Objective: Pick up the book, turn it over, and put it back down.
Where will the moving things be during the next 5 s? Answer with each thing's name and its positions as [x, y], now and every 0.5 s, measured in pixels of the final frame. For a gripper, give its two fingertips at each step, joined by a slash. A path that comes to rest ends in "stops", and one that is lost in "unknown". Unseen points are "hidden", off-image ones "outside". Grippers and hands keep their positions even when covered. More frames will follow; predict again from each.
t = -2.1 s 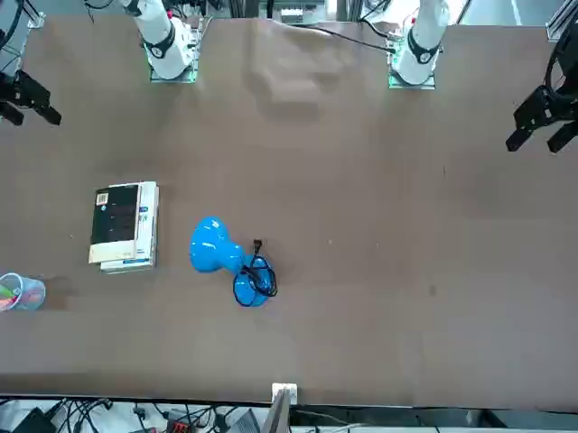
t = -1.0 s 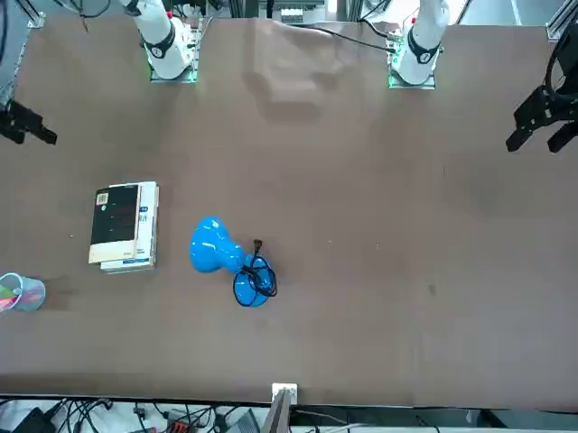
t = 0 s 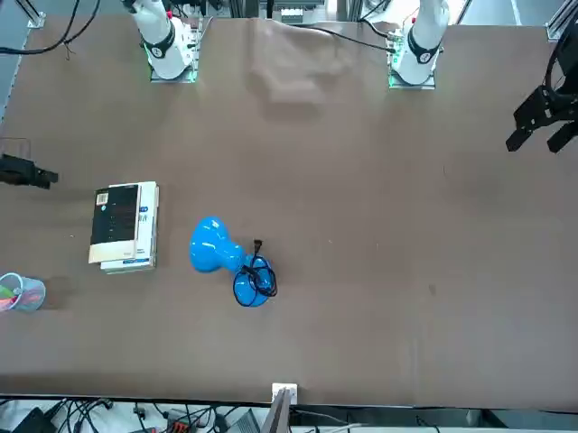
black book with cream band: [115, 224] [115, 224] [115, 224] [115, 224] [115, 224] [115, 224] [112, 223] [100, 222] [89, 222] [59, 218] [43, 217]
left gripper: [58, 179]/[49, 186] [75, 193]/[74, 198] [92, 205]/[91, 208] [92, 210]/[92, 214] [95, 212]/[96, 216] [97, 215]/[98, 218] [95, 216]/[97, 219] [81, 214]/[82, 218] [67, 213]/[68, 216] [40, 209]/[40, 212] [35, 206]/[33, 208]

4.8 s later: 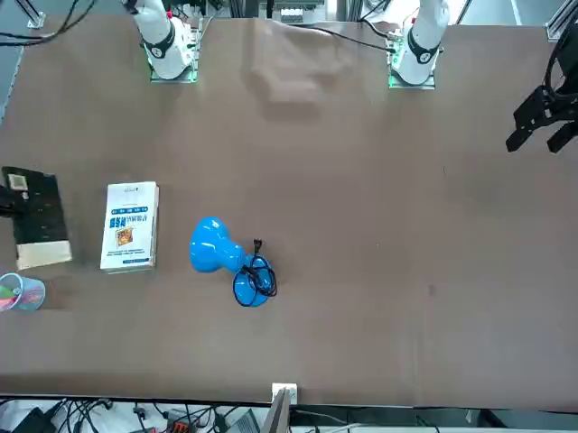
black book with cream band: [37, 217] [49, 216] [94, 226] [106, 224] [117, 223] [119, 224] [120, 224] [120, 225] stops
left gripper: [22, 207]/[22, 211] [48, 204]/[45, 206] [98, 216]/[95, 216] [112, 216]/[110, 214] [126, 216]/[125, 213] [129, 216]/[128, 214] [130, 217]/[128, 215] [131, 218]/[129, 216] [134, 218]/[128, 213] [138, 220]/[126, 211] [144, 222]/[125, 210]

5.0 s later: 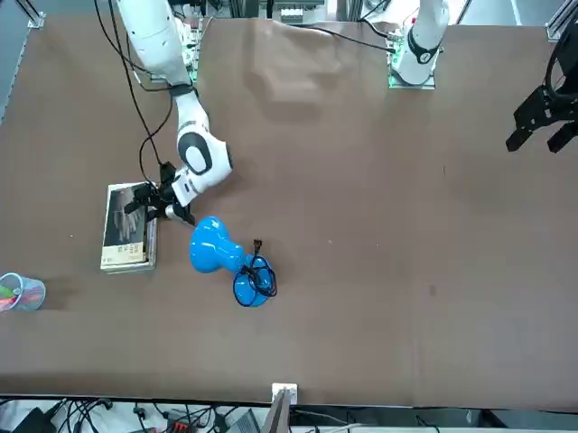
left gripper: [144, 222]/[125, 210] [150, 226]/[127, 215] [149, 222]/[125, 212] [150, 224]/[124, 215] [150, 224]/[124, 216] [151, 225]/[125, 217] [153, 226]/[127, 218] [154, 229]/[129, 220] [156, 229]/[130, 220] [158, 228]/[130, 219] [129, 205]/[97, 202]

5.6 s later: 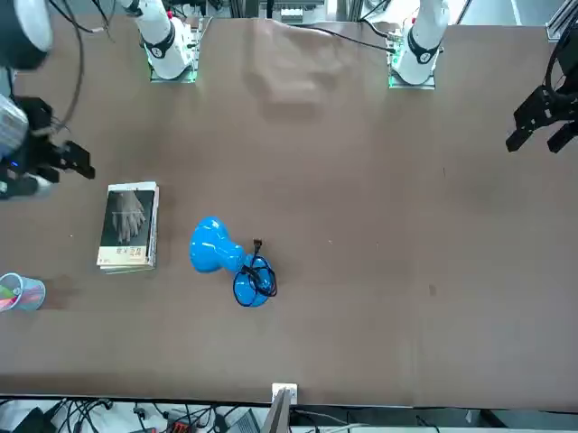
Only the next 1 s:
left gripper: [93, 177]/[56, 181] [78, 144]/[39, 148] [70, 127]/[31, 132]

